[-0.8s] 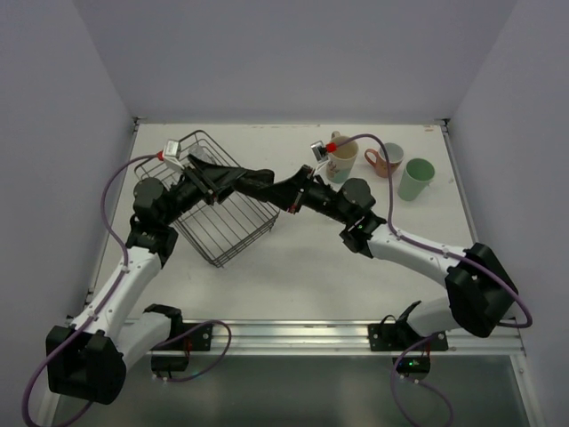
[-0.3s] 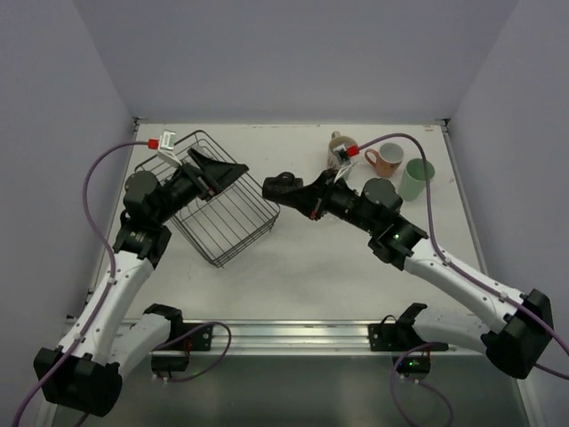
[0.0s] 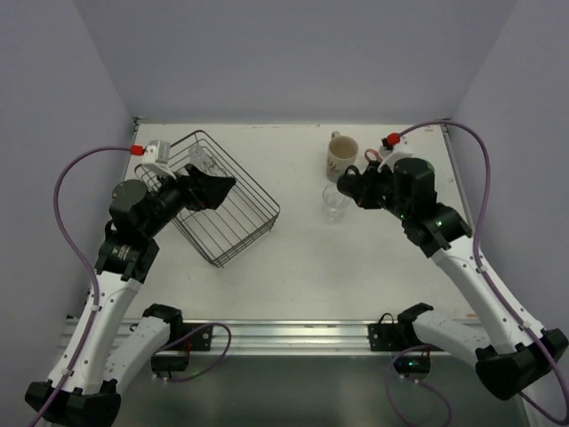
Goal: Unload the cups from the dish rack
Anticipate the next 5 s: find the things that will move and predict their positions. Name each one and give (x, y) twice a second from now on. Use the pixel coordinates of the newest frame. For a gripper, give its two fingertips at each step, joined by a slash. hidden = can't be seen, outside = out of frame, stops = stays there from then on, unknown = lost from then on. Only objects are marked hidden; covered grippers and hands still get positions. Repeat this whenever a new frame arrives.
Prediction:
small dark brown mug: (352, 184) (370, 191) (373, 200) (372, 199) hidden hidden hidden hidden hidden hidden (372, 199)
small clear glass: (200, 157) (200, 157) (200, 157) (200, 157) (200, 157) (200, 157) (200, 157) hidden hidden (248, 160) (291, 181)
robot's left gripper: (211, 178)/(234, 179) (197, 194)/(227, 197) (198, 197)/(228, 200) (196, 197)/(227, 199) (193, 176)/(224, 170) (183, 154)/(207, 145) (184, 153)/(207, 147) (188, 154)/(203, 150) (173, 128)/(190, 122) (239, 157)/(248, 152) (287, 178)/(291, 176)
robot's right gripper: (347, 187)/(348, 187) (370, 201)/(371, 201) (364, 200)/(365, 200) (356, 199)/(370, 198) (353, 177)/(377, 180) (332, 205)/(352, 203) (329, 203)/(348, 200) (327, 205)/(345, 202) (311, 202)/(326, 199) (305, 198)/(313, 194) (302, 194)/(307, 191)

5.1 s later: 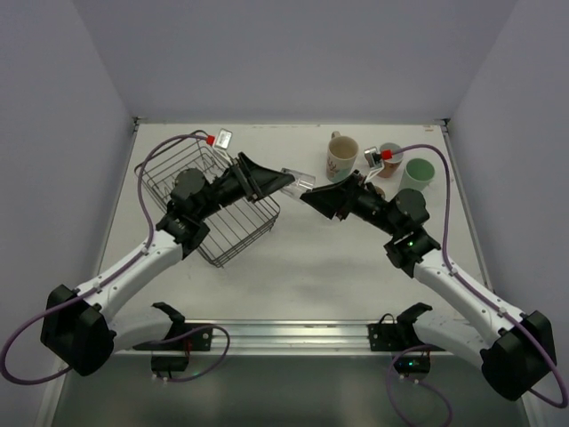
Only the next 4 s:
small clear glass: (298, 183) (309, 189) (320, 197) (349, 205) (380, 214) (396, 216) stops
robot's left gripper: (290, 180)/(294, 177) (300, 186)/(305, 183) (292, 187)/(303, 185) (270, 180)/(291, 184) (242, 197)/(268, 207) (228, 196)/(257, 210) (226, 197)/(255, 210) (220, 188)/(251, 200) (202, 167)/(235, 175)
robot's right gripper: (302, 195)/(306, 192) (304, 195)/(304, 194) (315, 204)/(316, 203) (330, 219)/(331, 218) (382, 234)/(384, 234) (387, 218)/(389, 218) (381, 217)/(388, 219) (375, 191)/(404, 199) (400, 185)/(430, 186)

